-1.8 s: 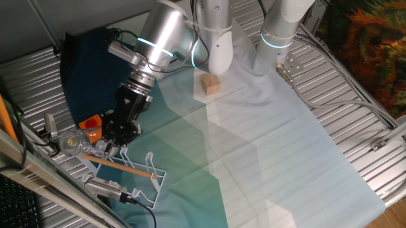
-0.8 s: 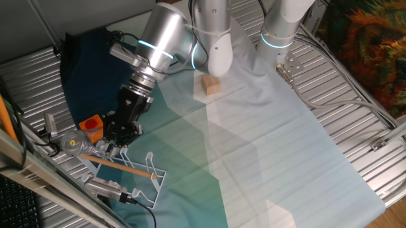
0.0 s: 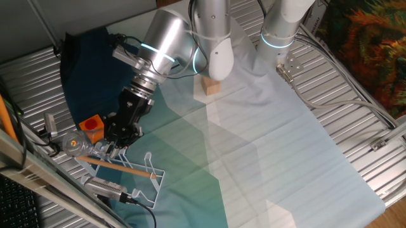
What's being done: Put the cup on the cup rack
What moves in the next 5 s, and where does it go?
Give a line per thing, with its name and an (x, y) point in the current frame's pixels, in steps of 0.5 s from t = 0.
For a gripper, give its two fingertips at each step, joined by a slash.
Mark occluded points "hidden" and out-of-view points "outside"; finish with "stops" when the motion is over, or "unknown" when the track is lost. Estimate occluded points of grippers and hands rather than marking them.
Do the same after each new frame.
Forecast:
clear plastic cup: (83, 145) (83, 145) (83, 145) (92, 144) (100, 147) stops
gripper: (112, 157)/(109, 155) (112, 157)/(109, 155) (112, 157)/(109, 155) (113, 156)/(110, 154) (113, 157)/(108, 154) (114, 157)/(108, 153) (116, 158)/(105, 151) (116, 157)/(105, 151) (117, 152)/(106, 146) (121, 143)/(110, 137) (125, 128)/(118, 123)

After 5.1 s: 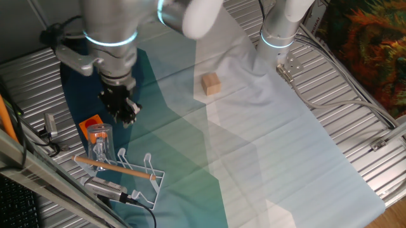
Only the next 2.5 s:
gripper: (126, 124)/(119, 120) (135, 92)/(130, 89) (139, 80)/(135, 77) stops

